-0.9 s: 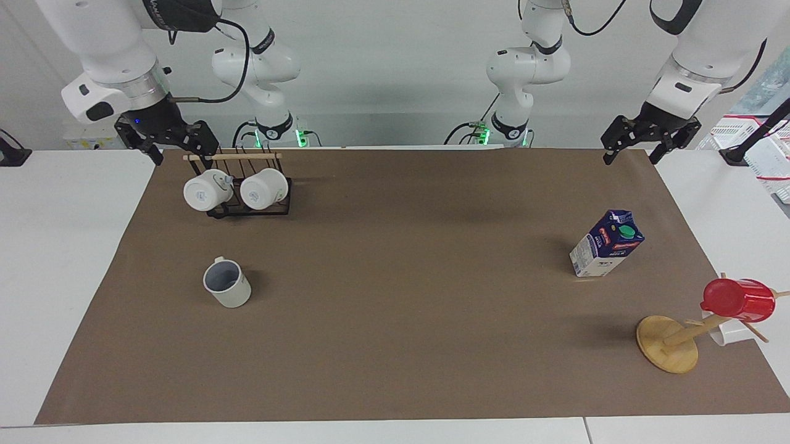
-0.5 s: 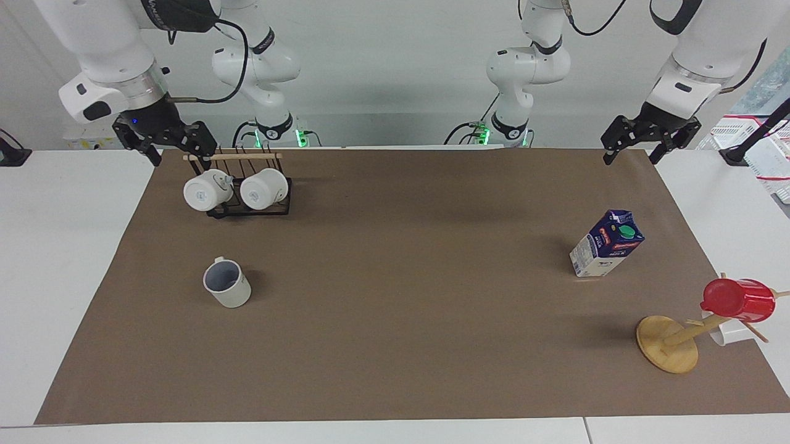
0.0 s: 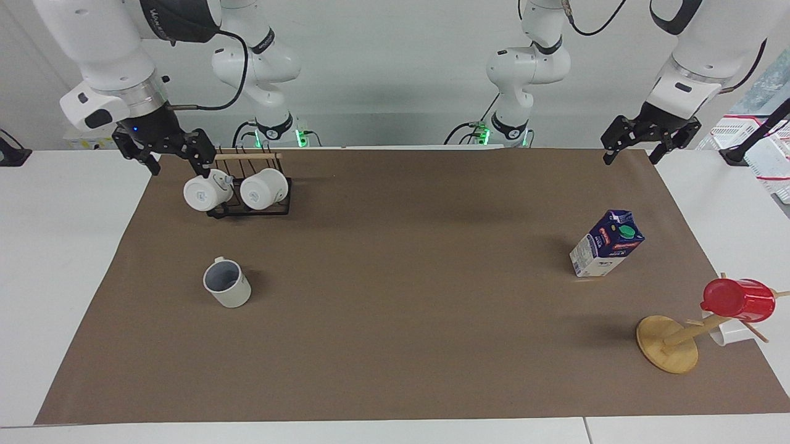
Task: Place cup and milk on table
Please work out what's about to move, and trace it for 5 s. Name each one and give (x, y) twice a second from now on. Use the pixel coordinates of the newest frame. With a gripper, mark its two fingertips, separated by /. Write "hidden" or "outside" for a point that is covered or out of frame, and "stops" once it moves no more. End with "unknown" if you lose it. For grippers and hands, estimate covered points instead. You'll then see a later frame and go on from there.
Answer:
white mug with dark interior: (227, 282) (227, 282) (227, 282) (227, 282) (227, 285) (246, 278) (332, 267) (380, 267) (396, 268) stops
blue and white milk carton: (606, 244) (606, 244) (606, 244) (606, 244) (606, 244) (606, 244) (606, 244) (609, 239) (582, 235) (518, 234) (465, 245)
robot's left gripper: (610, 162)/(653, 161) (609, 161)/(652, 159) (615, 160)/(657, 159) (618, 170)/(660, 168) (610, 204)/(649, 201) (609, 226)/(644, 221) (604, 233)/(639, 229) (617, 234)/(632, 232) (598, 219)/(614, 216) (525, 218)/(541, 216) (463, 228)/(479, 225)
robot's right gripper: (159, 172)/(205, 174) (147, 230)/(194, 221) (170, 282)/(213, 271) (192, 298)/(227, 285) (210, 296)/(213, 295) (220, 291)/(221, 290) (314, 272)/(316, 272) (377, 273)/(379, 273) (379, 272)/(381, 271) (371, 275)/(389, 270) (291, 250)/(332, 247)

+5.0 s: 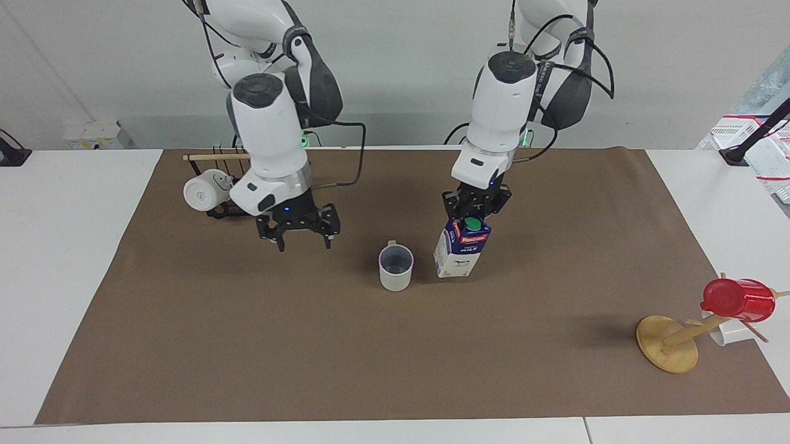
blue and white milk carton: (462, 245) (446, 258) (443, 260) (439, 257) stops
robot's left gripper: (461, 230)/(477, 227) (441, 244)/(457, 241) (438, 247)/(454, 245) (432, 246)/(448, 244) (420, 243)/(456, 238) (460, 220)/(500, 213) (546, 210)/(585, 204) (612, 187)/(653, 183) (626, 173)/(667, 169) stops
robot's right gripper: (283, 247)/(325, 245) (198, 209)/(243, 213) (167, 171)/(211, 176) (156, 159)/(199, 164) (148, 158)/(191, 162) (151, 159)/(195, 163) stops

